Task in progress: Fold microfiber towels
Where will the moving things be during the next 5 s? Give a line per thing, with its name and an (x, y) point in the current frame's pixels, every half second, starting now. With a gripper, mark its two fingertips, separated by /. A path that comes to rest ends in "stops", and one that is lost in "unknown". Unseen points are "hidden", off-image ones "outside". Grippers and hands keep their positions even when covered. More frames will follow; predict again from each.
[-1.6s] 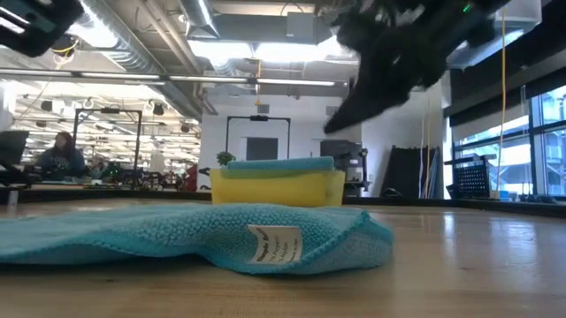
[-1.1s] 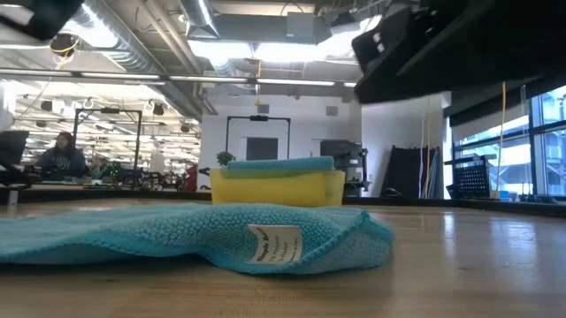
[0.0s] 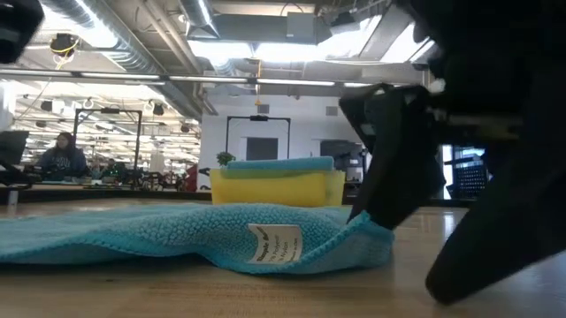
blue microfiber towel: (190, 237) (188, 237) (185, 237) (193, 230) (207, 219) (221, 208) (220, 202) (218, 196) (217, 192) (224, 205) (236, 210)
robot's left gripper: outside outside outside outside outside outside outside outside (110, 131)/(110, 131) (130, 182)/(130, 182) (142, 185)/(140, 187)
robot's right gripper: (440, 281)/(356, 241) (382, 268)/(343, 242) (363, 256)/(339, 240) (361, 231)/(331, 217) (349, 248)/(339, 242) (407, 138)/(405, 138) outside (386, 105)/(386, 105) (342, 150)/(342, 150) (334, 182)/(334, 182) (334, 187)/(334, 187)

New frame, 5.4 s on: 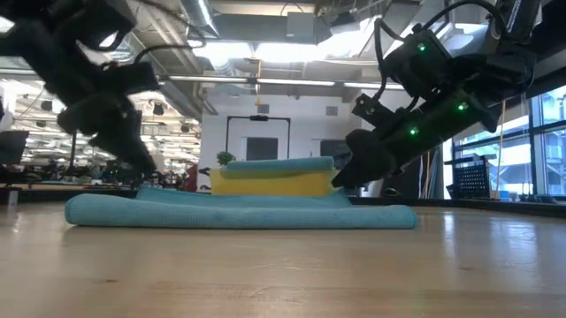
blue microfiber towel: (239, 211) (239, 211) (239, 211) (239, 212) (239, 213) (245, 216) (256, 223) (261, 227) (262, 227) stops
robot's left gripper: (153, 173)/(151, 175) (178, 143)/(175, 141) (161, 203)/(157, 203) (143, 190)/(136, 187) (111, 215)/(102, 215) (91, 228)/(80, 231) (132, 164)/(124, 163) (165, 167)/(163, 168) (178, 159)/(176, 156) (101, 186)/(92, 184) (98, 215)/(94, 219)
robot's right gripper: (333, 184)/(339, 183) (324, 179)/(329, 179) (330, 192)/(330, 192) (334, 212)/(335, 212) (337, 217)/(337, 217) (353, 226)/(353, 226) (370, 229)/(370, 229) (364, 190)/(364, 190) (321, 166)/(321, 167) (249, 169)/(249, 169) (258, 213)/(258, 213)

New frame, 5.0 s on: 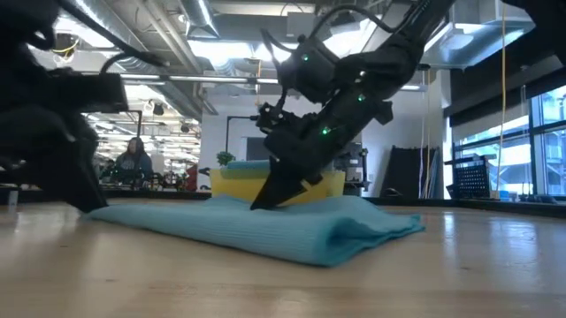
blue microfiber towel: (265, 224) (262, 222) (239, 225) (239, 225) (239, 225) (239, 225) (240, 225) (243, 225) (248, 223) (247, 223) (230, 186)
robot's left gripper: (98, 215)/(94, 219) (142, 204)/(141, 210) (145, 186)/(142, 191) (106, 154)/(76, 159) (130, 159)/(76, 174) (125, 175)/(22, 206) (158, 202)/(88, 251) (159, 206)/(107, 244) (133, 227)/(132, 228) (133, 215)/(133, 215) (145, 130)/(145, 130)
robot's right gripper: (258, 213)/(258, 213) (282, 225)/(283, 224) (285, 162)/(288, 163) (324, 164)/(324, 163) (351, 168)/(350, 169) (352, 161)/(349, 163) (350, 159)/(348, 161) (355, 158)/(352, 160) (390, 156)/(378, 154) (431, 227)/(392, 202) (441, 238)/(386, 197)

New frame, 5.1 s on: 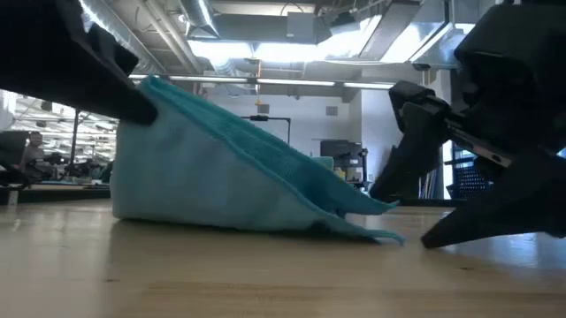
blue microfiber towel: (225, 177) (230, 177) (235, 177) (236, 169) (236, 170) (231, 174) (229, 201) (220, 218) (203, 216) stops
robot's left gripper: (151, 120)/(151, 120) (193, 132)/(193, 132) (215, 108)/(215, 108) (209, 94)/(209, 94) (193, 96)/(193, 96) (179, 95)/(179, 95) outside outside outside outside (37, 249)/outside
robot's right gripper: (428, 243)/(376, 198) (397, 231)/(357, 185) (343, 235)/(313, 184) (353, 255)/(333, 206) (361, 248)/(346, 212) (369, 244)/(361, 229) (413, 258)/(411, 256) (341, 196)/(341, 196) (326, 195)/(326, 195) (330, 197)/(329, 197) (334, 200)/(333, 200)

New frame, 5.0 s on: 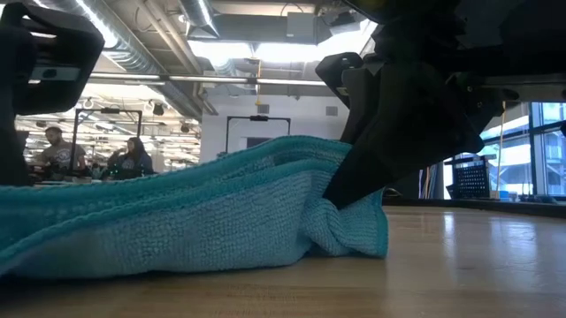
blue microfiber towel: (202, 217) (198, 188) (173, 173) (157, 185) (169, 198) (175, 201) (176, 204) (175, 207) (174, 210) (176, 212) (180, 212)
robot's left gripper: (37, 249)/outside outside outside (21, 140)/(21, 140) (85, 195)/(85, 195) (87, 196)/(87, 196) (97, 164)/(92, 166) (119, 135)/(115, 137) (120, 120)/(112, 119) (105, 186)/(93, 191) (122, 213)/(111, 215)
robot's right gripper: (334, 200)/(333, 200) (346, 209)/(345, 208) (336, 174)/(335, 173) (256, 167)/(255, 167) (248, 176)/(248, 176) (240, 174)/(241, 173) (241, 175)/(247, 169) (245, 176)/(251, 168) (244, 169)/(249, 161) (249, 193)/(250, 190) (267, 213)/(267, 210)

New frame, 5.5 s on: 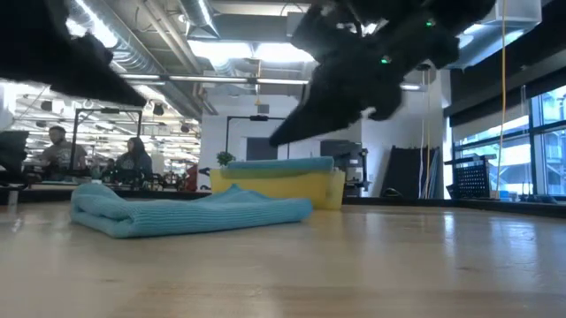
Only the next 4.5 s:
blue microfiber towel: (184, 213) (184, 213) (180, 211) (200, 213) (200, 213) (200, 213) (195, 212) (190, 212) (186, 211) (183, 205)
robot's left gripper: (145, 99)/(134, 94) (107, 190)/(106, 192) (95, 217)/(95, 217) (112, 198)/(112, 198) (144, 115)/(143, 115) (187, 117)/(171, 114) (193, 111)/(180, 108) (194, 112)/(179, 108) (178, 115)/(155, 106) (150, 173)/(118, 179)
robot's right gripper: (272, 143)/(271, 142) (310, 216)/(308, 214) (296, 211)/(297, 209) (317, 197)/(316, 195) (338, 185)/(314, 172) (327, 232)/(296, 190) (305, 238)/(276, 193) (293, 224)/(274, 196) (280, 207)/(279, 206) (258, 187)/(258, 187)

